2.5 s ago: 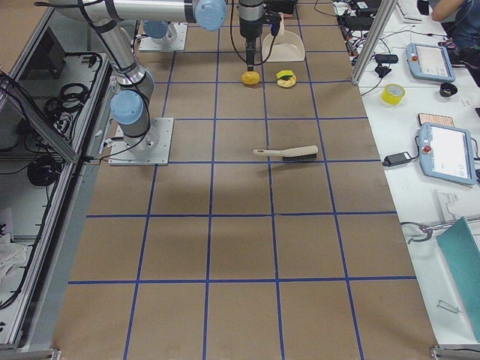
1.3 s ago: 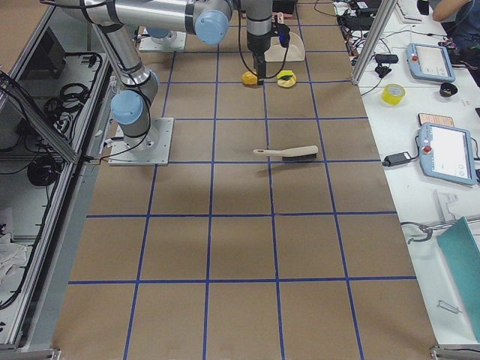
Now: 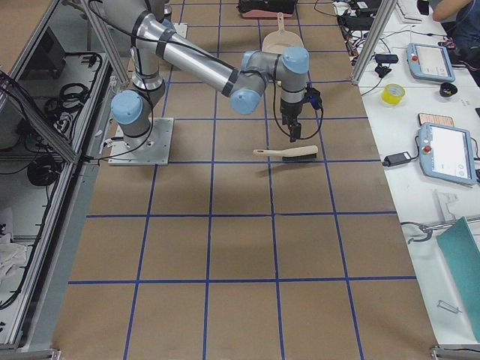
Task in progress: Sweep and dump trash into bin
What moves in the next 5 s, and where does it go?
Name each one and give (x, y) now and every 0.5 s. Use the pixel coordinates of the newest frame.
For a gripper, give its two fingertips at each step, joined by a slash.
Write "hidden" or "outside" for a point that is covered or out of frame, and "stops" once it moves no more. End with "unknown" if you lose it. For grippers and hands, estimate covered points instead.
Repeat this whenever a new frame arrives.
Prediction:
beige hand brush with dark bristles: (289, 153) (289, 153) (289, 153) (289, 153) (289, 153) (289, 153) (290, 147) (293, 131) (293, 114) (290, 94) (287, 87)
robot's left gripper: (285, 11)/(270, 14) (288, 20)/(273, 22) (288, 23)/(275, 25) (285, 25)/(279, 26) stops
robot's right gripper: (286, 134)/(293, 150) (284, 143)/(291, 160) (278, 145)/(284, 162) (274, 145)/(280, 162) (269, 147)/(273, 161) (267, 150)/(270, 160) (269, 153)/(270, 158) (272, 139)/(273, 143) (274, 106)/(274, 110) (272, 90)/(272, 94) (270, 83)/(270, 87)

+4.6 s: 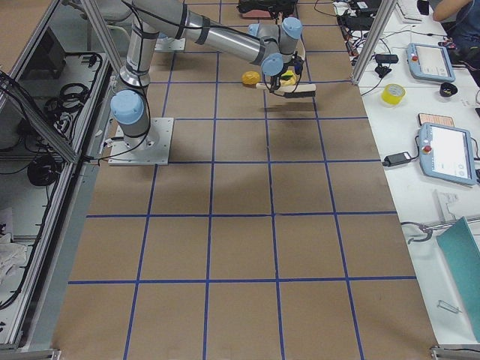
beige hand brush with dark bristles: (289, 90) (287, 86) (285, 78) (286, 65) (285, 55) (283, 46) (281, 45) (274, 53) (262, 63) (250, 74) (246, 75)
beige dustpan: (283, 45) (283, 45) (283, 45) (283, 45) (283, 45) (282, 46) (274, 46) (267, 46) (263, 46) (259, 46) (257, 47)
yellow sponge piece: (285, 75) (285, 74) (286, 70) (290, 58) (291, 53) (291, 50) hidden hidden hidden hidden (268, 48)
pale curved bread piece: (287, 82) (288, 80) (290, 74) (294, 63) (294, 57) (293, 55) hidden hidden hidden hidden (267, 54)
robot's left gripper: (283, 25)/(278, 26) (283, 26)/(278, 26) (283, 26)/(278, 26) (283, 26)/(278, 26) (283, 26)/(278, 27) (283, 26)/(277, 26) (276, 25)/(270, 25) (265, 25)/(259, 25) (258, 26)/(252, 26) stops
robot's right gripper: (271, 88)/(272, 92) (269, 82)/(269, 85) (266, 74)/(265, 78) (267, 61)/(266, 64) (268, 45)/(267, 49) (264, 36)/(262, 39) (264, 38)/(262, 41) (251, 47)/(249, 50) (231, 61)/(230, 64) (224, 75)/(224, 79) (230, 72)/(230, 76)

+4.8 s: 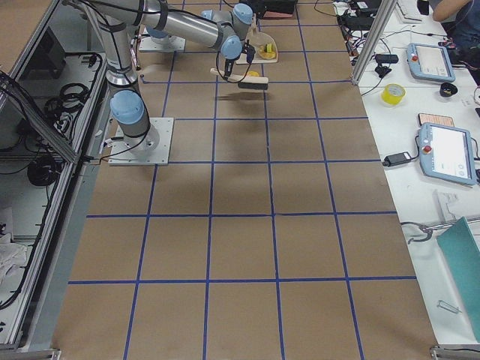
beige hand brush with dark bristles: (244, 79) (248, 70) (253, 60) (258, 51) (272, 66) (285, 84) (289, 109) (294, 133) (295, 142) (294, 146) (293, 149)
robot's left gripper: (258, 26)/(252, 26) (258, 25)/(253, 26) (259, 25)/(253, 25) (259, 25)/(253, 25) (260, 22)/(255, 22) (262, 21)/(256, 21) (265, 5)/(260, 6) outside outside outside outside
robot's right gripper: (227, 76)/(226, 79) (233, 66)/(232, 70) (240, 48)/(239, 51) (241, 45)/(240, 48) (248, 52)/(247, 55) (266, 83)/(266, 87) (273, 119)/(273, 124) (274, 136)/(274, 141) (274, 142)/(275, 147) (273, 146)/(274, 151) (272, 146)/(273, 151)

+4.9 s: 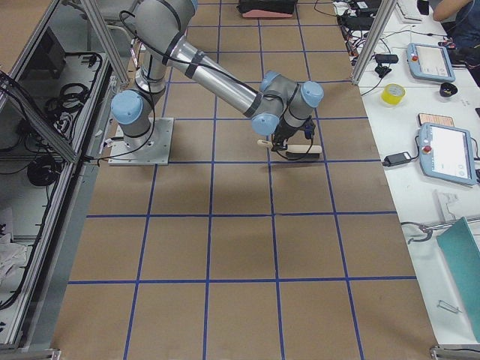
beige dustpan: hidden hidden hidden hidden hidden (301, 2) (298, 11) (295, 22) (292, 32) (289, 41) (289, 43)
robot's left gripper: outside outside outside outside outside outside (291, 3)/(285, 4) (287, 19)/(281, 19) (287, 22)/(282, 23) (288, 25)/(283, 26) (288, 27)/(282, 27)
robot's right gripper: (272, 146)/(273, 151) (273, 142)/(273, 154) (275, 138)/(276, 153) (283, 110)/(283, 127) (280, 71)/(280, 85) (277, 66)/(277, 80) (277, 68)/(277, 81) stops

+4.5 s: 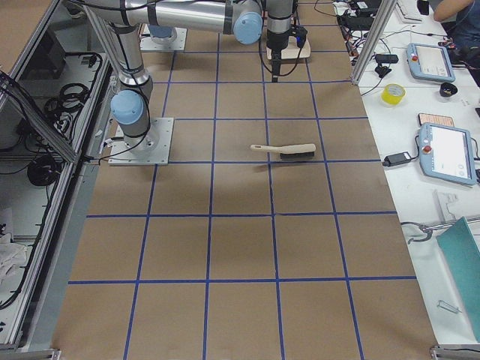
robot's left gripper: (288, 25)/(283, 26) (288, 27)/(282, 27) (292, 21)/(279, 23) (292, 14)/(279, 17) (290, 0)/(278, 8) outside outside outside outside outside outside
robot's right gripper: (275, 69)/(274, 83) (274, 69)/(274, 82) (274, 69)/(274, 82) (274, 69)/(274, 82) (275, 69)/(274, 82) (274, 69)/(274, 82) (274, 68)/(274, 81) (274, 68)/(274, 81) (275, 68)/(274, 81) (274, 59)/(273, 74) (274, 56)/(273, 71)

